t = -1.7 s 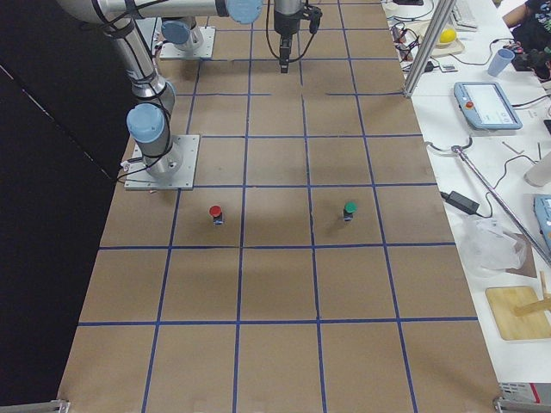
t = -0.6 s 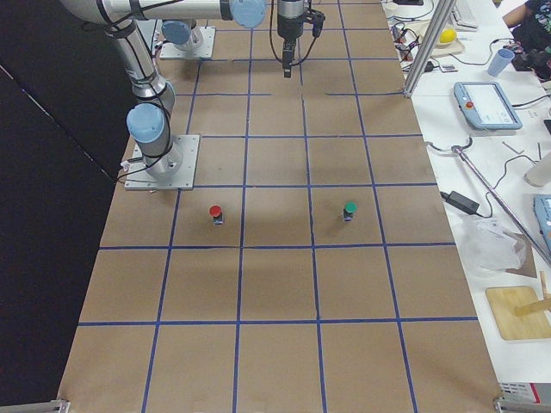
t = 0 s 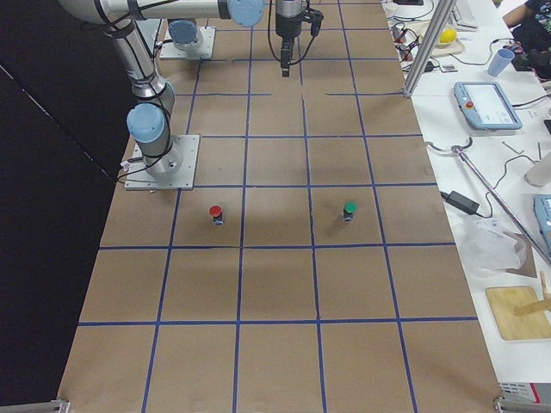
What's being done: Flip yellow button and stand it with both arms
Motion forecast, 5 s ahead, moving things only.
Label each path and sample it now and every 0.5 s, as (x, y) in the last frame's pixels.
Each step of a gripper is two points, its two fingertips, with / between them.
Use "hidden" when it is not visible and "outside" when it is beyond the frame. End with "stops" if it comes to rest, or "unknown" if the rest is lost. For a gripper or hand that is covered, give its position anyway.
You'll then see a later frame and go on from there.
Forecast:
robot's left gripper: outside outside/(292, 2) outside/(287, 1) (287, 1)/(286, 9) (285, 7)/(284, 14) (284, 11)/(284, 15) (287, 10)/(287, 13) (299, 19)/(298, 21) (314, 26)/(314, 23) (309, 27)/(308, 20) (295, 25)/(294, 16)
robot's right gripper: (289, 61)/(286, 77) (288, 61)/(284, 77) (294, 47)/(279, 62) (299, 40)/(281, 54) (298, 38)/(278, 50) (298, 34)/(276, 44) (301, 30)/(278, 39) (309, 30)/(284, 37) (309, 19)/(284, 26) (309, 12)/(284, 18) (312, 18)/(286, 23)

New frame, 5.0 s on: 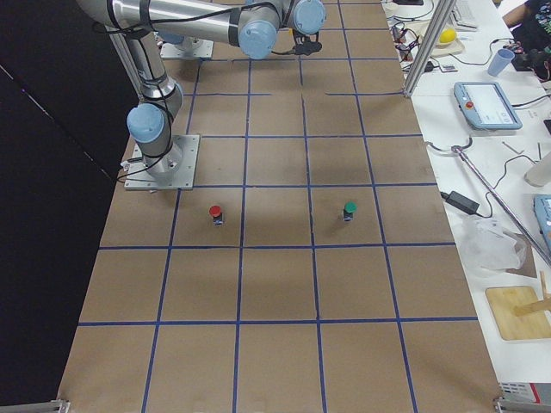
yellow push button: hidden hidden hidden hidden hidden hidden hidden hidden hidden (286, 70) (287, 89)
robot's left gripper: (295, 25)/(294, 16) (292, 19)/(291, 8) (292, 17)/(291, 7) (290, 16)/(289, 5) (290, 16)/(289, 6) (289, 17)/(288, 6) (289, 17)/(288, 6) (289, 20)/(288, 3) (291, 20)/outside (301, 17)/outside (305, 11)/(311, 6)
robot's right gripper: (312, 18)/(286, 23) (303, 28)/(278, 30) (299, 22)/(273, 24) (300, 20)/(274, 22) (298, 19)/(273, 22) (294, 19)/(278, 21) (291, 19)/(280, 21) (291, 19)/(280, 21) (295, 23)/(284, 25) (295, 52)/(286, 59) (291, 83)/(291, 94)

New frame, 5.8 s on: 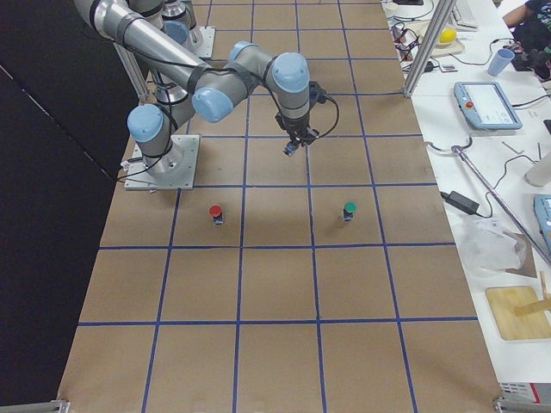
yellow push button: (291, 148) hidden hidden hidden hidden hidden hidden hidden hidden hidden (282, 207)
robot's right gripper: (294, 141)/(304, 146) (290, 168)/(301, 171) (290, 184)/(301, 185) (288, 191)/(299, 192) (282, 199)/(293, 200) (281, 201)/(292, 201) (280, 202)/(291, 202) (278, 202)/(293, 203) (277, 204)/(299, 205) (272, 197)/(296, 201) (276, 169)/(299, 182)

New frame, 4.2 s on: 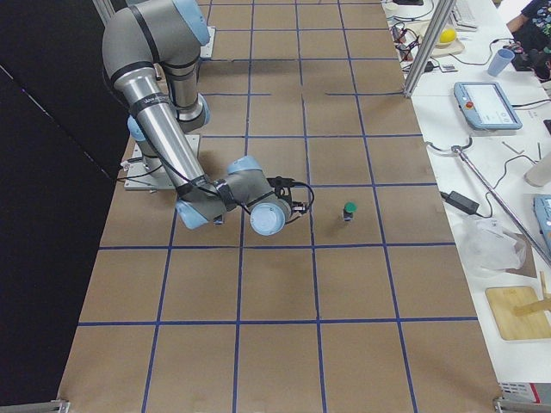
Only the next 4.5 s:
robot's right gripper: (277, 203)/(299, 204) (271, 192)/(295, 198) (281, 153)/(302, 170) (293, 117)/(305, 138) (290, 85)/(289, 104) (276, 63)/(274, 79) (265, 58)/(262, 73) (272, 64)/(266, 80) (283, 60)/(279, 76) (284, 62)/(280, 78)

